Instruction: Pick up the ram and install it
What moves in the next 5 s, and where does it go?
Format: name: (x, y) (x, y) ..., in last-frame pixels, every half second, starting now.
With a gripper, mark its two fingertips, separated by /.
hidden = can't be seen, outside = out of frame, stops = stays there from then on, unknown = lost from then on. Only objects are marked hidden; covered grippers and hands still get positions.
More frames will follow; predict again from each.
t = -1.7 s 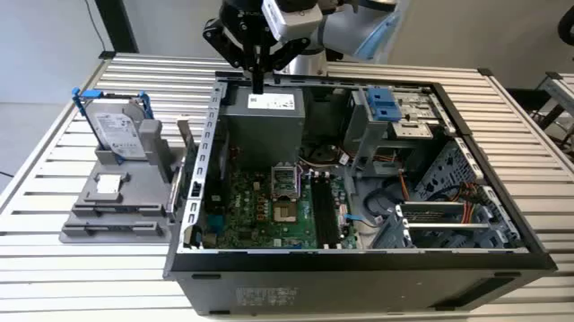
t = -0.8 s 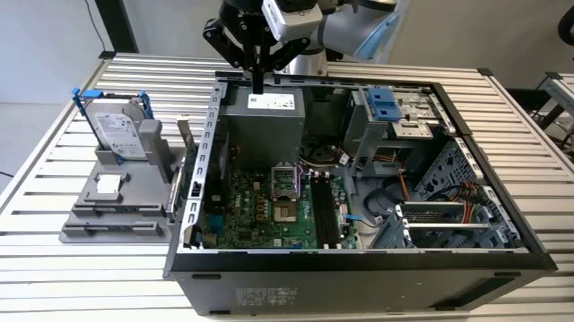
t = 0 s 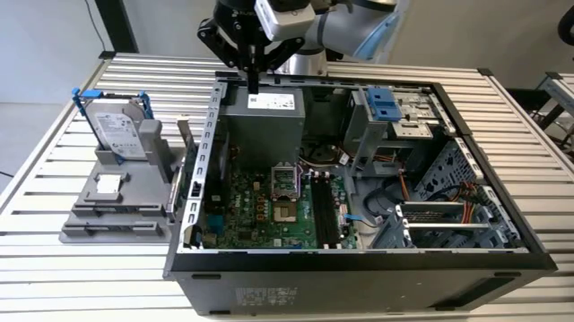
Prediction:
gripper: (255, 91)/(255, 91) (249, 90)/(249, 90) (243, 90)/(243, 90) (237, 90)/(237, 90) (232, 90)/(232, 90) (227, 90)/(227, 90) (222, 89)/(222, 89) (216, 89)/(216, 89) (211, 89)/(211, 89) (207, 89)/(207, 89) (202, 89)/(202, 89)

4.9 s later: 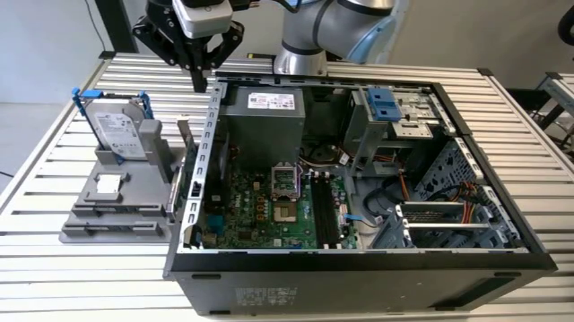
gripper: (203, 89)/(203, 89) (198, 89)/(198, 89) (194, 89)/(194, 89) (189, 88)/(189, 88) (183, 88)/(183, 88) (176, 88)/(176, 88) (168, 88)/(168, 88) (160, 88)/(160, 88) (152, 87)/(152, 87) (144, 87)/(144, 87) (136, 87)/(136, 87)

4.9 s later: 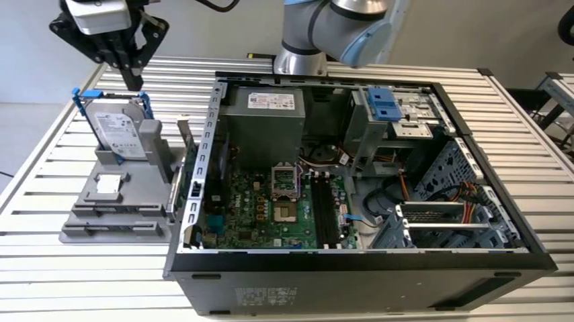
gripper: (137, 87)/(137, 87) (130, 87)/(130, 87) (123, 86)/(123, 86) (116, 86)/(116, 86) (110, 86)/(110, 86) (105, 86)/(105, 86) (100, 86)/(100, 86) (96, 85)/(96, 85) stops

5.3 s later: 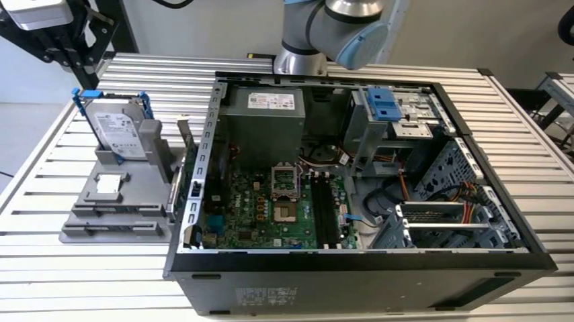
gripper: (92, 85)/(92, 85) (92, 86)/(92, 86) (90, 89)/(90, 89) (88, 91)/(88, 91) (86, 95)/(86, 95) (84, 98)/(84, 98) (82, 102)/(82, 102) (79, 106)/(79, 106) (77, 110)/(77, 110) (75, 113)/(75, 113) (73, 116)/(73, 116)

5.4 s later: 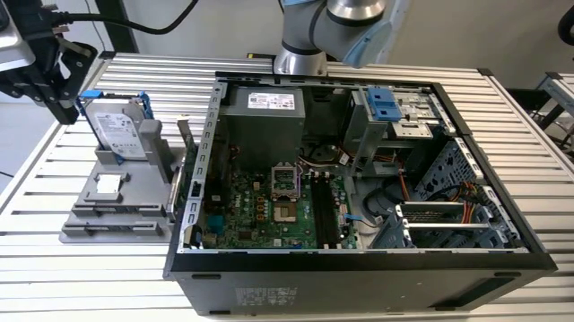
gripper: (71, 119)/(71, 119) (68, 125)/(68, 125) (65, 130)/(65, 130) (62, 135)/(62, 135) (60, 136)/(60, 136) stops

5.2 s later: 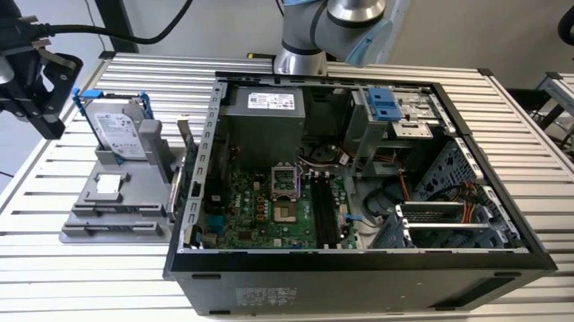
gripper: (57, 133)/(57, 133) (57, 133)/(57, 133) (55, 132)/(55, 132) (54, 130)/(54, 130) (53, 129)/(53, 129) (52, 128)/(52, 128) (51, 127)/(51, 127) (50, 127)/(50, 127) stops

